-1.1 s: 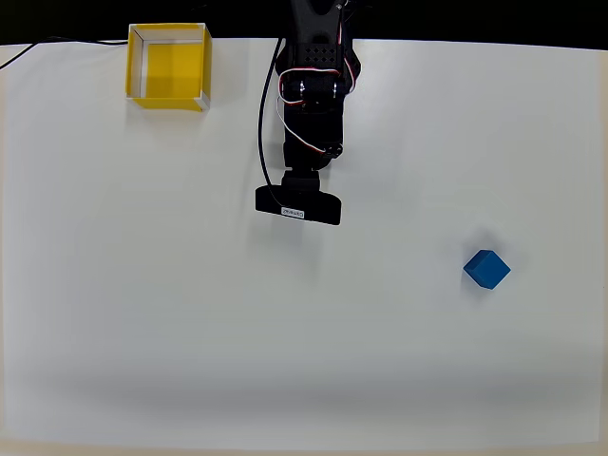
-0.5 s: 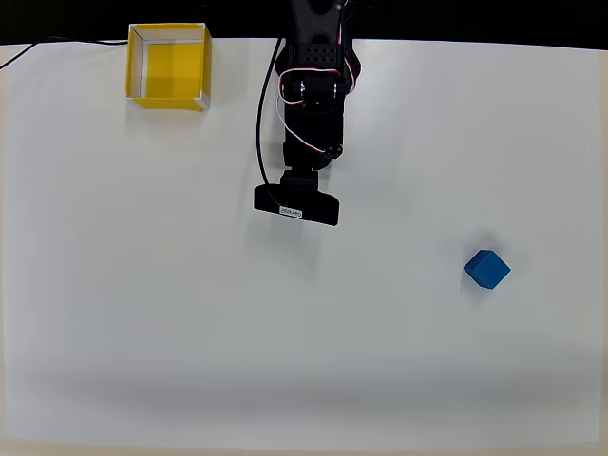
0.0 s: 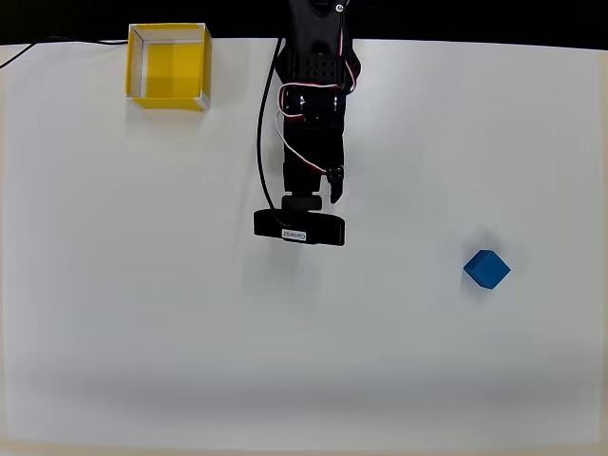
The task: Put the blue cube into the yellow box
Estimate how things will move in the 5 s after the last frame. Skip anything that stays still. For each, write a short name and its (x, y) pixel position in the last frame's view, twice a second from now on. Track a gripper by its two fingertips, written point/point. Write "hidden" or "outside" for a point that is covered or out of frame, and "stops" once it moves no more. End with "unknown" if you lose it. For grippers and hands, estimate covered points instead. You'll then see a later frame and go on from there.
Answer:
blue cube: (486, 269) (486, 269) (486, 269) (486, 269) (486, 269) (486, 269) (487, 271) (466, 292) (429, 325) (363, 331) (250, 297)
gripper: (307, 203)/(325, 203) (339, 283)/(395, 276) (417, 311)/(473, 288) (452, 318)/(503, 292) (476, 300)/(524, 268) (479, 298)/(522, 269) (479, 295)/(509, 274) (479, 301)/(498, 286) (451, 326)/(471, 313) (348, 365)/(373, 360) (234, 309)/(260, 316)

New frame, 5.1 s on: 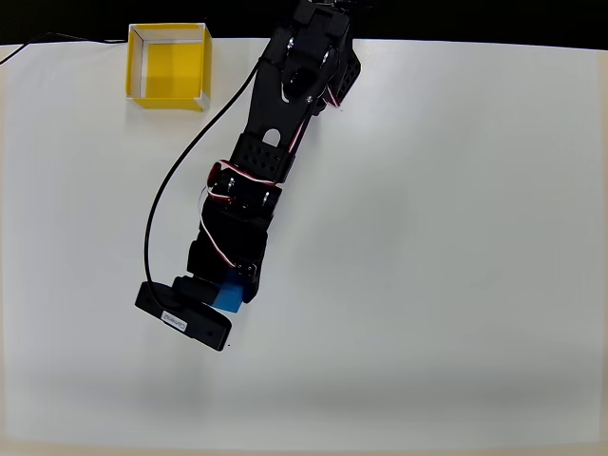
blue cube: (228, 291) (137, 193) (144, 150) (152, 108) (160, 66) (170, 68) (169, 70) stops
gripper: (213, 292)/(239, 302) (130, 186)/(147, 206) (110, 95)/(118, 121) (125, 50)/(126, 75) (158, 58)/(158, 82) (169, 57)/(168, 81) (175, 51)/(172, 85) (173, 34)/(175, 53) (167, 75)/(167, 75) (231, 203)/(231, 203) (303, 198)/(303, 198)

